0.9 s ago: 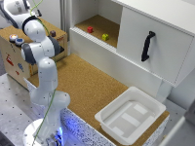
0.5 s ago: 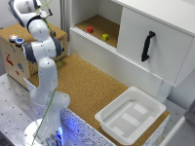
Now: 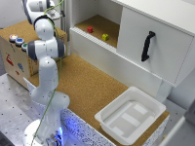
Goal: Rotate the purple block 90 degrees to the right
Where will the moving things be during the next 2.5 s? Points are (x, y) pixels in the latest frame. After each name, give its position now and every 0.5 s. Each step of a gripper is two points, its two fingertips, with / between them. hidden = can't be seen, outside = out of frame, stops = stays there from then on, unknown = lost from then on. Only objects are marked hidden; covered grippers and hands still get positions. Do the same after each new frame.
gripper: (51, 21)/(41, 23) (58, 22)/(49, 26) (61, 27)/(53, 31) (60, 28)/(52, 32) (59, 29)/(52, 31) (57, 30)/(54, 31)

